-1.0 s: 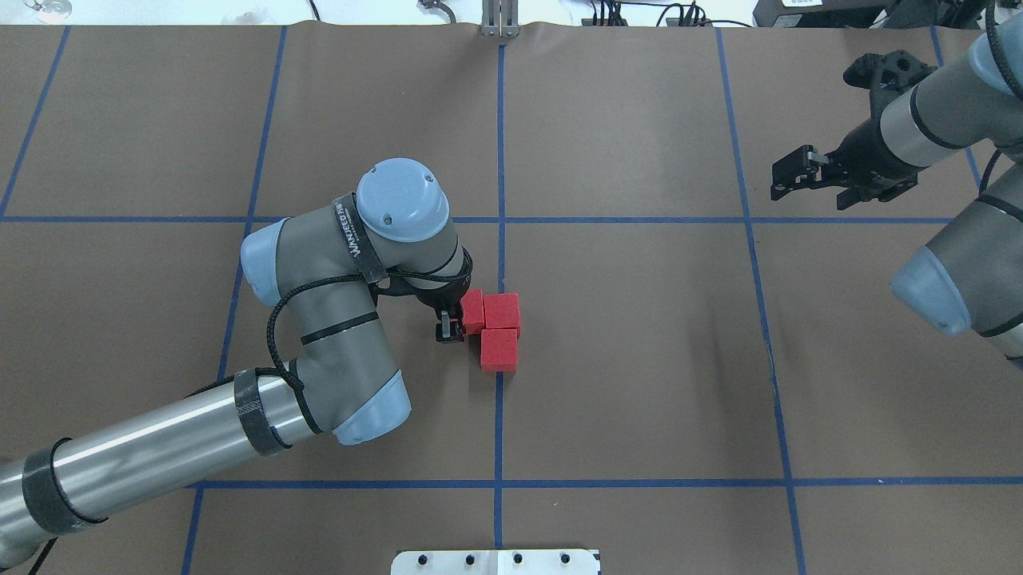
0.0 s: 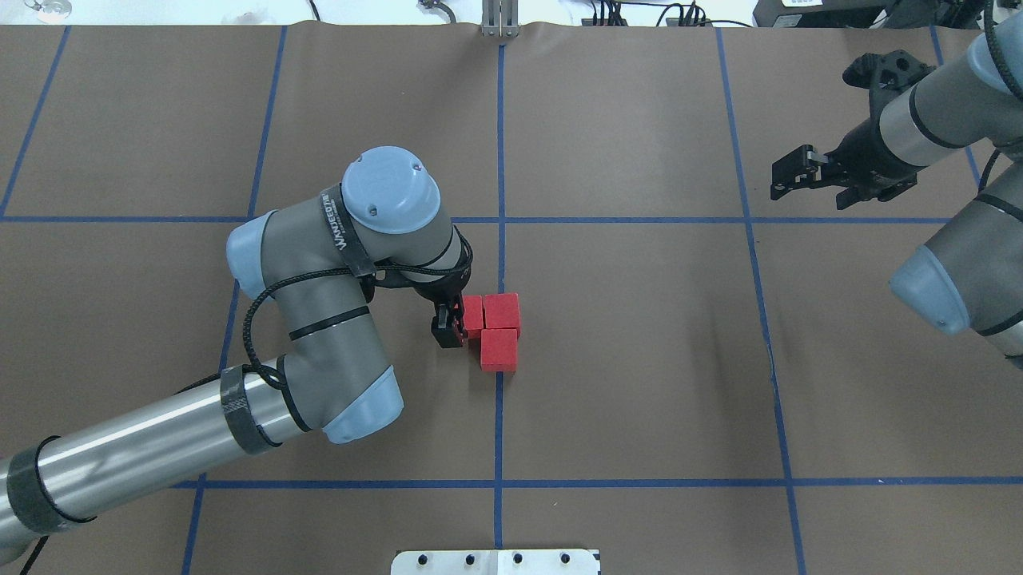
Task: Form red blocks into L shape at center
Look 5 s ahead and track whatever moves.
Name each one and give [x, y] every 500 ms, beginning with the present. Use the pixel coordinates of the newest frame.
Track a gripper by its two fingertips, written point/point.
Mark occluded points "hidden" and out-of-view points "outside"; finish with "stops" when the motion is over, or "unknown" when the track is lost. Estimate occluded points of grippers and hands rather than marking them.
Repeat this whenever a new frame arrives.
robot's left gripper: [460, 337]/[462, 279] [332, 376]/[361, 315] [131, 355]/[195, 316] outside outside outside outside outside stops
robot's right gripper: [775, 195]/[836, 203] [781, 191]/[842, 200] [852, 169]/[914, 175] [998, 172]/outside outside outside outside outside outside outside outside

